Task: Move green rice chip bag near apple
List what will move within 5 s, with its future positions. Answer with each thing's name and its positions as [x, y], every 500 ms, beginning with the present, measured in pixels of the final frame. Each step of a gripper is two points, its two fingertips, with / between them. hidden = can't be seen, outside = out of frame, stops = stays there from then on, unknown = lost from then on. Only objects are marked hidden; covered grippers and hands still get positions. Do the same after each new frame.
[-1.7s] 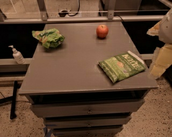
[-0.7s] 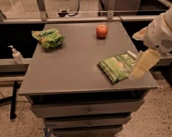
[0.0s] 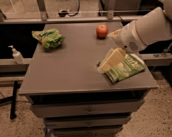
robot gripper: [99, 71]/[108, 36] [88, 69]/[99, 35] [83, 71]/[96, 37] [77, 73]/[93, 41] [69, 70]/[88, 42] [63, 66]/[83, 41] [59, 60]/[78, 37] [56, 54]/[73, 33] [53, 49]/[70, 28] [49, 42]/[60, 28] [50, 39]/[57, 30]

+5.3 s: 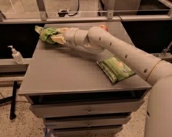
crumpled green rice chip bag: [49, 35] [55, 38] [62, 41] [78, 45] [98, 48] [107, 48] [116, 48] [119, 45] [122, 41] [124, 39] [120, 37]
robot gripper: [51, 37]/[56, 30] [57, 39]/[62, 32] [63, 40]/[67, 33] [79, 45]/[85, 37] [99, 48]/[105, 40] [109, 49]/[115, 42] [119, 51]/[124, 43] [121, 50]/[126, 43] [125, 47]/[130, 40] [125, 44]/[130, 38] [122, 40]/[127, 34]

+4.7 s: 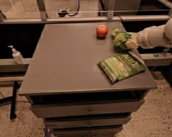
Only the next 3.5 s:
crumpled green rice chip bag: [124, 39] [118, 36] [112, 33] [110, 33] stops
red apple: [102, 31] [102, 31] [98, 31] [96, 31] stops
robot gripper: [126, 43]/[131, 37] [120, 39]/[125, 32] [114, 35]/[119, 28] [112, 34]/[117, 27] [110, 38]/[119, 25] [107, 44]/[122, 23] [108, 50]/[125, 25] [113, 55]/[131, 28]

